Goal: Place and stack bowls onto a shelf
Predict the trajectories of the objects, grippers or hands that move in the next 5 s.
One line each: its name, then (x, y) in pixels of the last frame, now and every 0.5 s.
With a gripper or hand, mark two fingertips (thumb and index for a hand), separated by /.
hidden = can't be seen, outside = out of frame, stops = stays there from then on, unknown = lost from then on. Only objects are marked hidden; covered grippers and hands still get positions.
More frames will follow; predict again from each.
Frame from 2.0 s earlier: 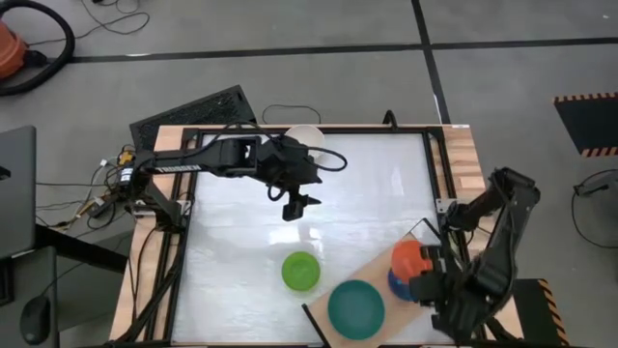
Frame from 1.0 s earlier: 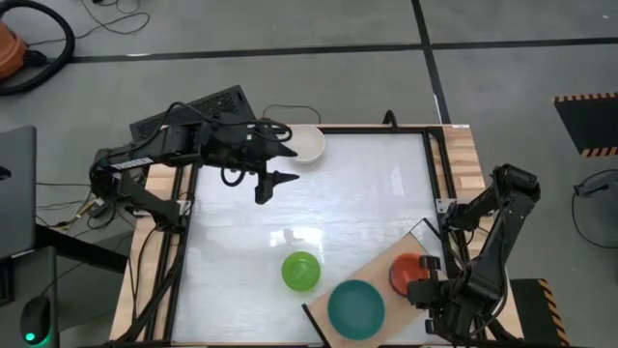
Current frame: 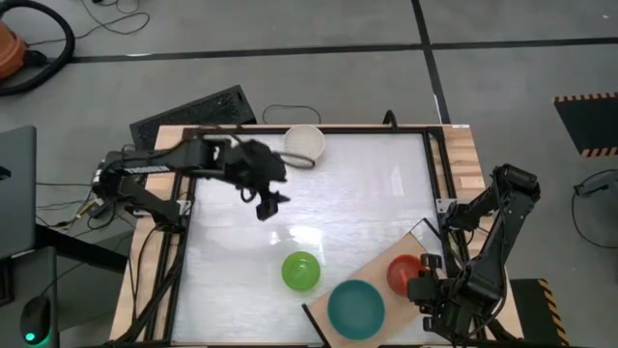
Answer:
green bowl: (300, 271) (300, 271) (300, 271) (300, 271) (300, 271) (300, 271) (300, 271) (292, 270) (286, 268) (297, 252) (310, 218)
robot's left gripper: (287, 182)/(290, 199) (287, 221)/(290, 236) (282, 232)/(287, 246) (284, 237)/(290, 250) (285, 236)/(291, 249) (283, 242)/(290, 254) (279, 249)/(287, 261) (277, 249)/(284, 259) (280, 253)/(280, 254) (293, 237)/(293, 237) (302, 198)/(303, 198)
robot's right gripper: (413, 299)/(412, 285) (410, 301)/(409, 288) (411, 298)/(412, 285) (408, 298)/(409, 285) (404, 302)/(405, 289) (404, 305)/(405, 292) (403, 307)/(404, 294) (402, 306)/(404, 294) (400, 302)/(401, 290) (387, 286)/(388, 273) (346, 230)/(350, 218)

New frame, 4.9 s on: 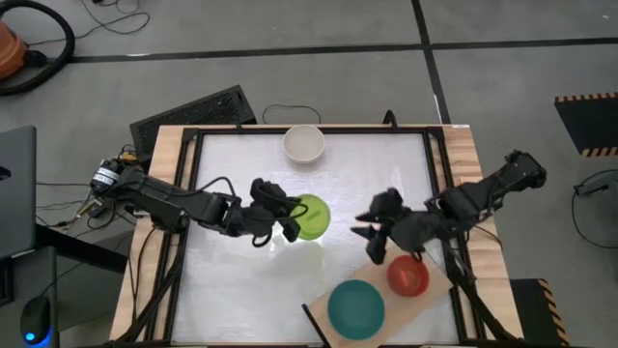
green bowl: (309, 217) (312, 220) (315, 230) (316, 237) (317, 240) (322, 235) (372, 232) (411, 261) (413, 271) (410, 273) (408, 275)
robot's left gripper: (301, 199)/(301, 199) (308, 204)/(308, 204) (313, 217)/(313, 217) (315, 222)/(315, 222) (316, 223)/(316, 223) (318, 219)/(319, 224) (308, 192)/(311, 207) (294, 178)/(298, 193) (293, 176)/(298, 192) stops
robot's right gripper: (353, 232)/(357, 222) (339, 247)/(335, 233) (333, 252)/(327, 239) (337, 255)/(330, 244) (336, 253)/(334, 251) (338, 252)/(338, 251) (372, 248)/(372, 248) (411, 285)/(411, 285) (408, 288)/(408, 287) (405, 290)/(405, 290) (403, 292)/(404, 289)

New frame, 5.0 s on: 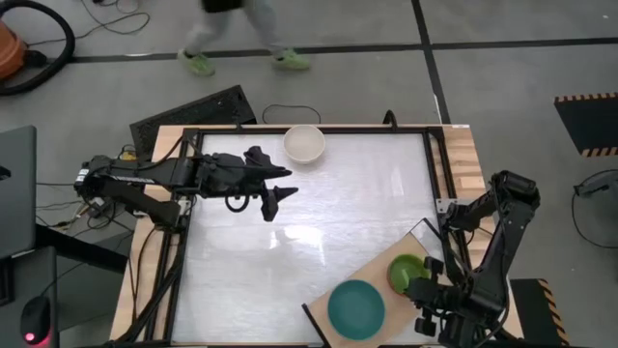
white bowl: (304, 144) (304, 144) (303, 144) (298, 146) (289, 149) (284, 191) (288, 248) (299, 271) (308, 274) (317, 277) (337, 273)
hand on the right: outside outside (476, 103)/(466, 109) (500, 125)/(490, 132) (541, 161)/(528, 169) outside outside outside outside outside outside
robot's left gripper: (292, 173)/(298, 188) (286, 160)/(292, 174) (291, 151)/(292, 164) (290, 158)/(290, 168) (283, 164)/(283, 164) (272, 208)/(272, 208) (267, 268)/(267, 268) (277, 282)/(277, 282) (282, 282)/(282, 283) (298, 266)/(291, 275) (297, 249)/(286, 268)
robot's right gripper: (403, 292)/(404, 289) (408, 290)/(409, 286) (413, 289)/(413, 285) (415, 286)/(415, 283) (408, 277)/(409, 274) (374, 251)/(374, 247) (328, 235)/(322, 219) (331, 268)/(316, 258) (333, 273)/(328, 269) (339, 276)/(338, 276) (344, 284)/(343, 283)

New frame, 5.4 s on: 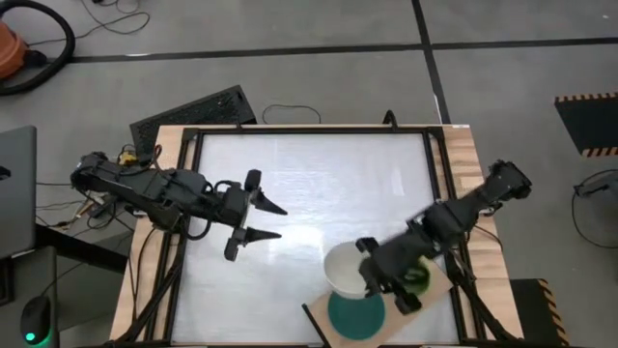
white bowl: (352, 270) (360, 280) (358, 297) (360, 299) (358, 304) stops
robot's left gripper: (287, 215)/(282, 235) (281, 215)/(278, 234) (278, 215)/(276, 233) (277, 215)/(276, 233) (277, 213)/(276, 231) (277, 213)/(276, 231) (277, 213)/(276, 231) (277, 213)/(276, 230) (277, 209)/(277, 226) (278, 209)/(278, 226) (272, 208)/(263, 228)
robot's right gripper: (366, 298)/(365, 297) (372, 310)/(372, 309) (372, 329)/(371, 328) (374, 330)/(373, 329) (371, 335)/(371, 334) (372, 336)/(369, 330) (375, 344)/(365, 327) (375, 330)/(375, 329) (369, 325)/(369, 325) (375, 322)/(375, 318) (396, 260)/(396, 256)

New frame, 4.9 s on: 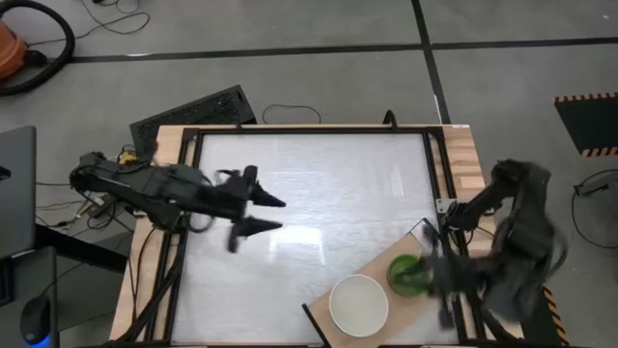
hand on the right: outside outside outside outside outside outside outside outside outside (455, 55)/(447, 65) (403, 14)/(394, 25)
robot's left gripper: (285, 206)/(282, 224) (207, 167)/(195, 188) (212, 186)/(202, 201) (233, 196)/(226, 207) (231, 193)/(226, 205) (234, 190)/(230, 202) (240, 192)/(238, 203) (240, 188)/(241, 199) stops
robot's right gripper: (389, 284)/(388, 279) (447, 199)/(445, 196) (446, 190)/(445, 187) (412, 202)/(412, 199) (404, 203)/(403, 200) (394, 184)/(393, 182) (390, 188)/(390, 186) (390, 175)/(390, 173) (385, 181)/(385, 179) (383, 199)/(383, 196) (395, 185)/(395, 182)

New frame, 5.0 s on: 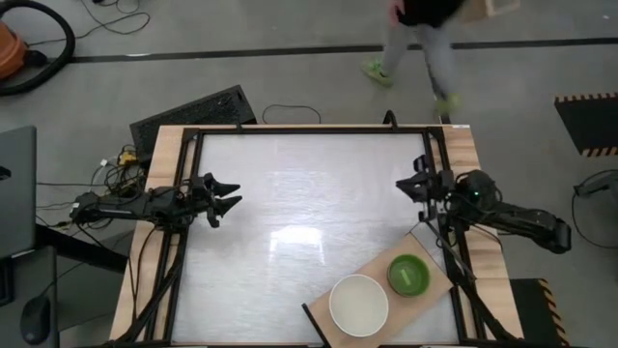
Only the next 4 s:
hand on the left: outside outside outside outside outside (1, 341)/(20, 305) (4, 340)/(21, 306) (9, 338)/(23, 306) (14, 335)/(25, 306)
robot's right gripper: (395, 185)/(395, 182) (397, 174)/(398, 171) (393, 170)/(393, 167) (390, 174)/(391, 171) stops

